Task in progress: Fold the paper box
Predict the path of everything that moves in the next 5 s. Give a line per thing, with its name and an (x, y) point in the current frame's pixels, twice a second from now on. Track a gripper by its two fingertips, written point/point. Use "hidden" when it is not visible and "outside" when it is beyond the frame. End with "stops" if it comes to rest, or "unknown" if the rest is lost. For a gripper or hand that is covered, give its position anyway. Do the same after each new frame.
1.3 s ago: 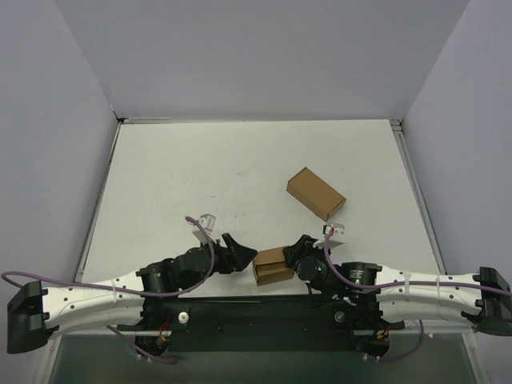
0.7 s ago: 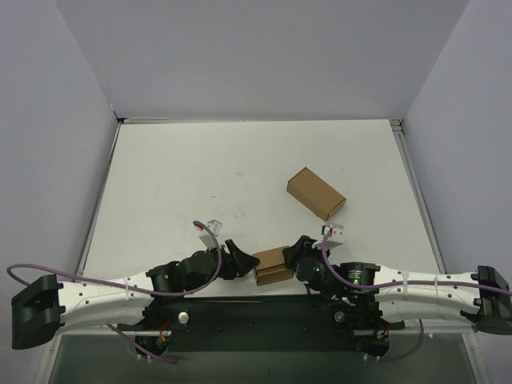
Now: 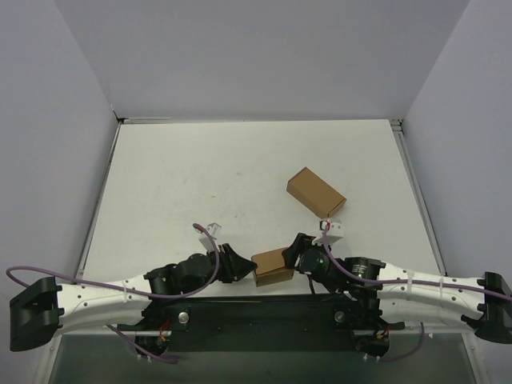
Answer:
small brown cardboard box: (273, 267) (273, 269) (274, 270) (274, 270) (273, 271) (271, 272) (269, 274) (269, 278) (265, 265) (259, 251) (256, 251)
robot's left gripper: (250, 265)/(256, 265) (251, 265)/(255, 265) (251, 265)/(255, 265) (252, 265)/(255, 265) (246, 262)/(253, 263) (243, 260)/(256, 264) (248, 268)/(254, 270) (249, 275)/(254, 277) (245, 259)/(251, 260) (238, 235)/(243, 237) (237, 252)/(244, 257)
robot's right gripper: (284, 252)/(301, 254) (289, 255)/(302, 257) (292, 258)/(301, 259) (292, 263)/(297, 263) (291, 266)/(303, 266) (287, 268)/(298, 268) (283, 271)/(290, 271) (284, 279)/(290, 279) (279, 261)/(285, 261) (270, 236)/(276, 236) (268, 259)/(276, 255)

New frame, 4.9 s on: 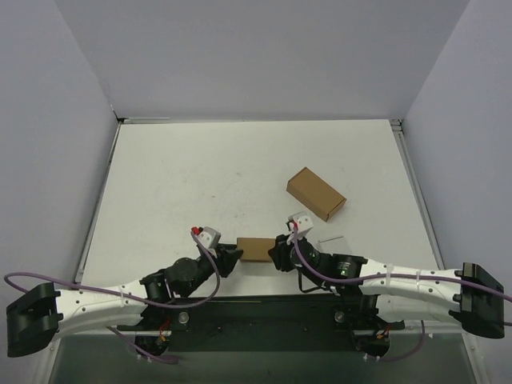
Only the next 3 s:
small brown cardboard box: (256, 250) (258, 257) (258, 257) (249, 231) (248, 220) stops
robot's left gripper: (237, 247)/(243, 250) (238, 266)/(250, 276) (233, 269)/(245, 277) (229, 240)/(241, 244) (222, 224)/(240, 231) (178, 194)/(202, 194) (170, 198)/(195, 202)
robot's right gripper: (269, 252)/(276, 249) (267, 271)/(287, 263) (270, 274)/(291, 265) (248, 246)/(265, 239) (249, 234)/(272, 223) (311, 206)/(337, 206) (335, 210)/(365, 215)

